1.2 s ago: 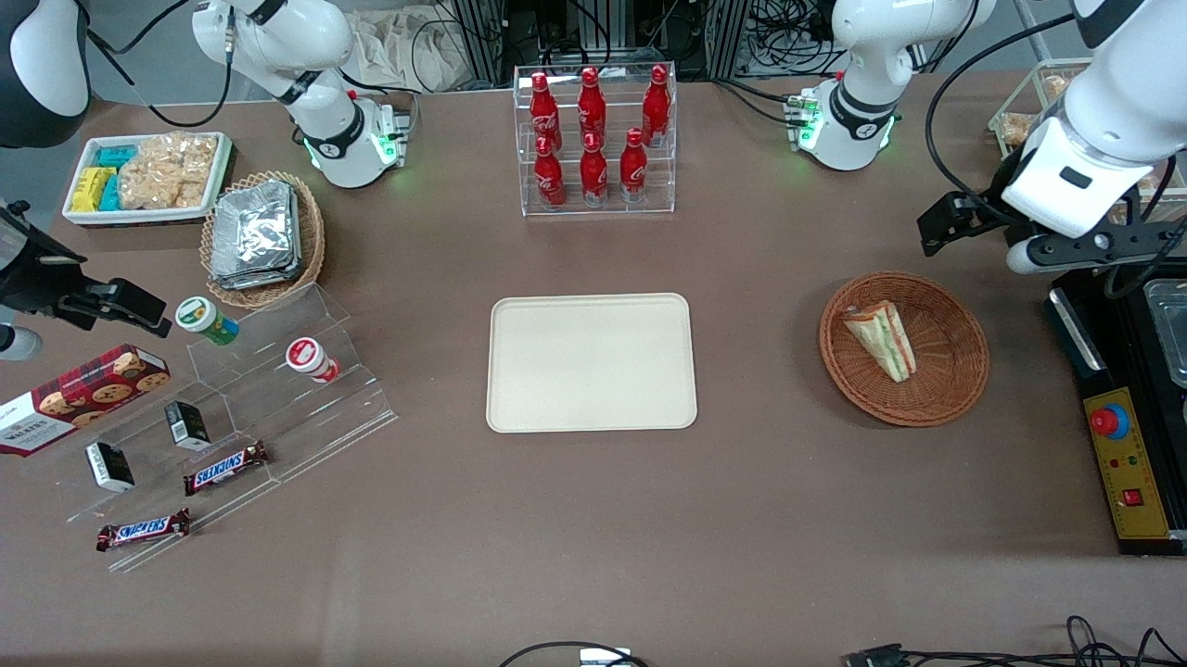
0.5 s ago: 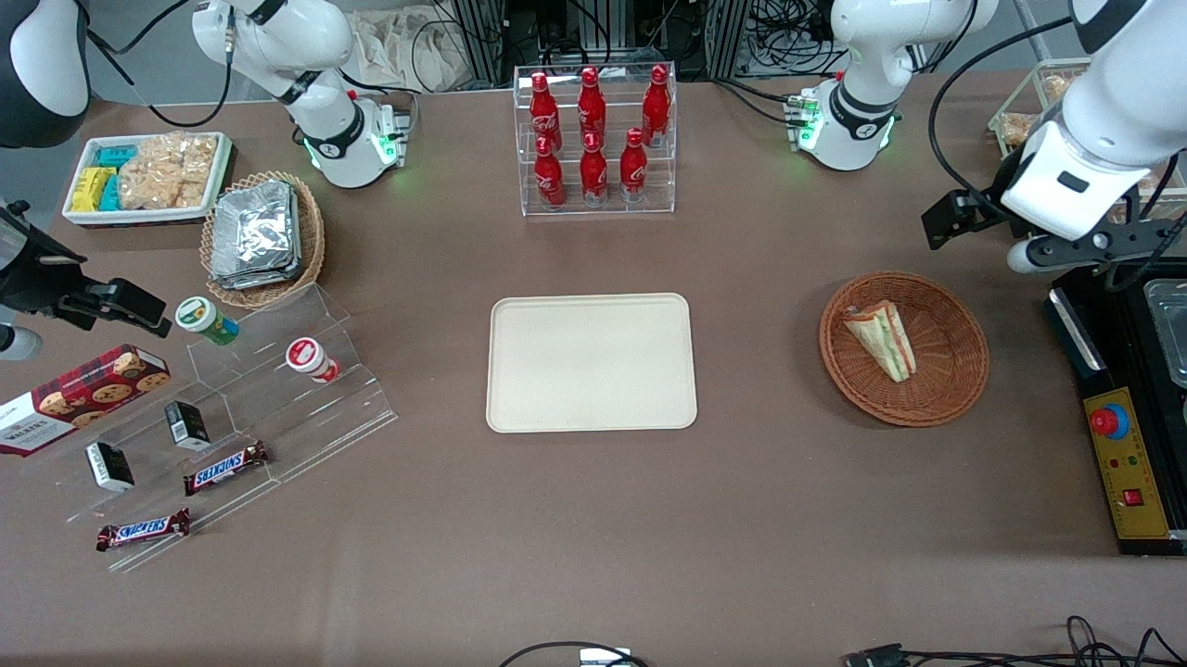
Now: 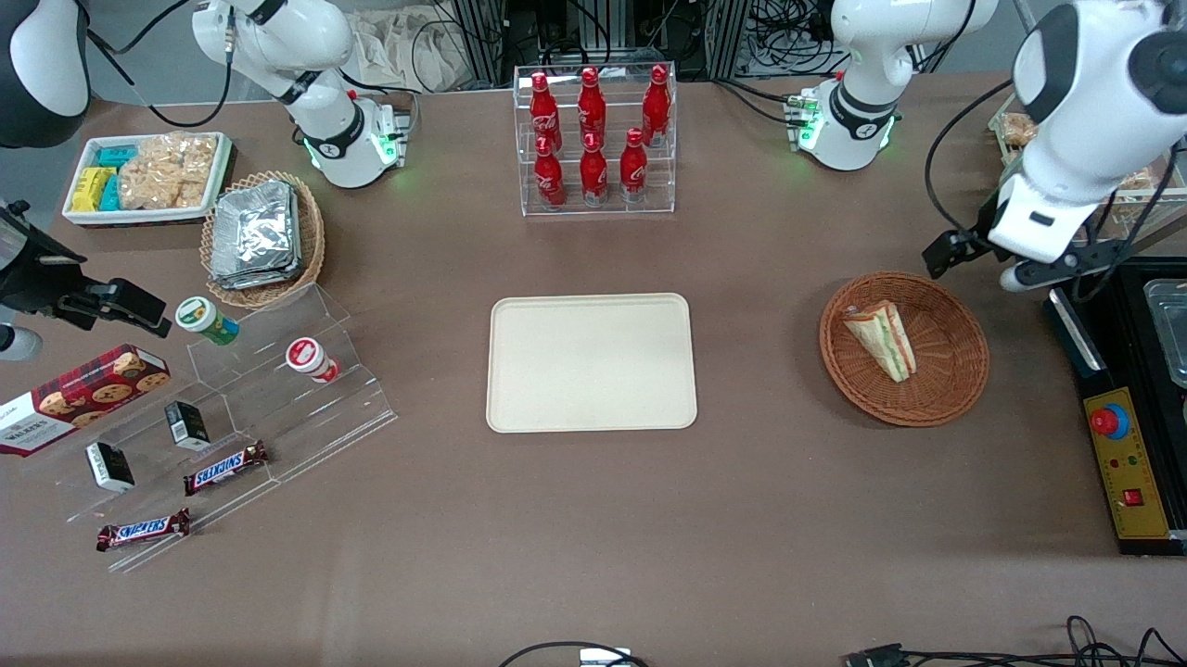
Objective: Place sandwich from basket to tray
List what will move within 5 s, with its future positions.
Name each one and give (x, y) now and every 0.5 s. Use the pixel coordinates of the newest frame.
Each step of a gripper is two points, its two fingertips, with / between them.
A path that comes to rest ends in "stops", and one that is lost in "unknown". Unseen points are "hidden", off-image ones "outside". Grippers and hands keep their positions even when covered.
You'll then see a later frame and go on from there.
triangular sandwich: (883, 339) (883, 339) (883, 339) (883, 339) (885, 332) (921, 278) (896, 251) (797, 259) (695, 272) (681, 308) (668, 344)
gripper: (935, 272)/(996, 255) (893, 322)/(942, 304) (864, 346)/(907, 330) (863, 345)/(895, 332) (876, 334)/(890, 329) (913, 266)/(925, 262) (920, 239)/(932, 236) (727, 209)/(739, 208) (678, 259)/(688, 259) (664, 314)/(673, 316) (662, 342)/(671, 343)

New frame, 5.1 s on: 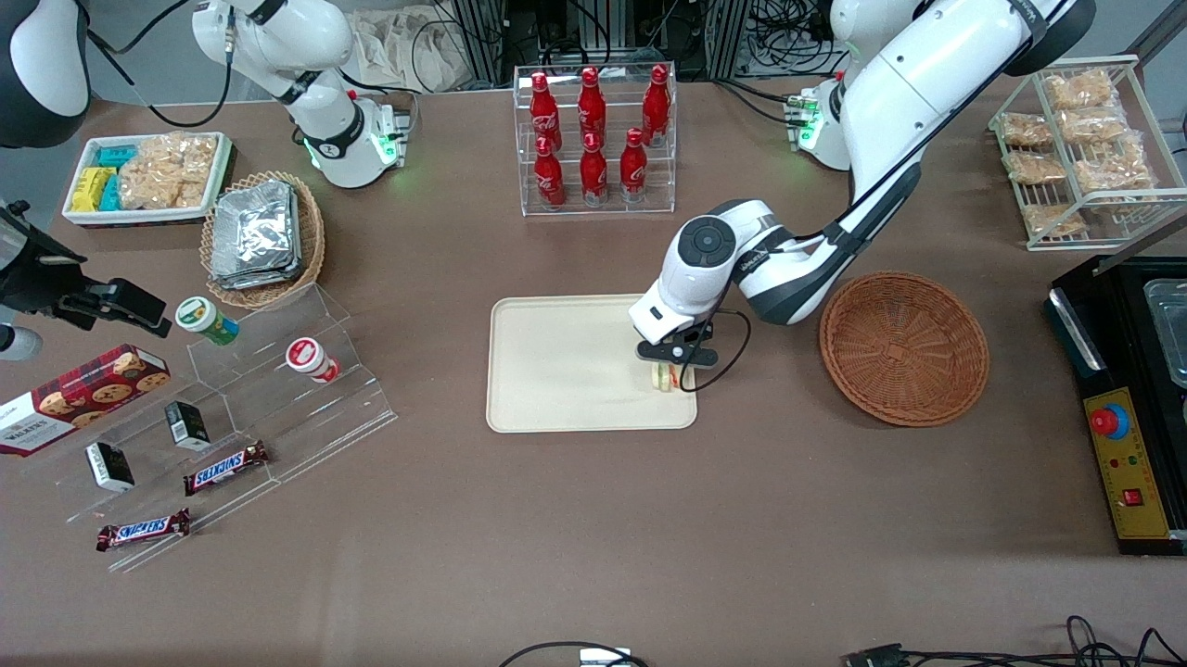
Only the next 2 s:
gripper: (662, 343)/(670, 344) (651, 345)/(679, 348) (656, 346)/(708, 346) (743, 284)/(812, 278) (938, 269)/(1015, 265)

